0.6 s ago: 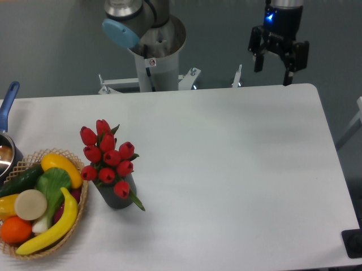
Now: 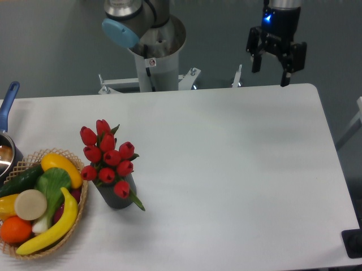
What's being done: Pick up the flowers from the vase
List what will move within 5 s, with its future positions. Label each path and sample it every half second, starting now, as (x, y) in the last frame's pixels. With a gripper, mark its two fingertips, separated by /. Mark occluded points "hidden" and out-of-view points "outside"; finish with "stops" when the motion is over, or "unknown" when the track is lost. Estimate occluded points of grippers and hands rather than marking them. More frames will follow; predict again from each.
gripper: (283, 84)/(257, 72) (271, 91)/(241, 78) (250, 103)/(217, 90) (212, 125)/(183, 108) (178, 142)/(153, 121) (156, 155)/(132, 130) (139, 163)/(118, 136) (135, 172)/(115, 145) (128, 175)/(109, 148) (120, 179)/(102, 151) (114, 177)/(101, 157)

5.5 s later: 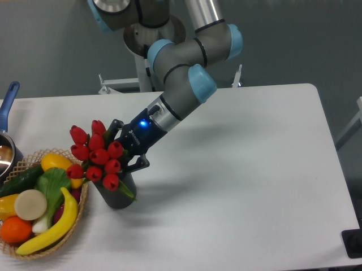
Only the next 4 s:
red tulip bouquet: (100, 160) (98, 158) (98, 152) (100, 143) (107, 129) (118, 115) (139, 102) (166, 96) (193, 92)
gripper: (109, 174)/(100, 159) (107, 172)/(98, 158) (106, 168)/(96, 153) (106, 160)/(95, 145) (112, 151)/(99, 135) (119, 140)/(105, 124) (134, 129)/(120, 114) (157, 125)/(142, 111) (190, 122)/(174, 109)

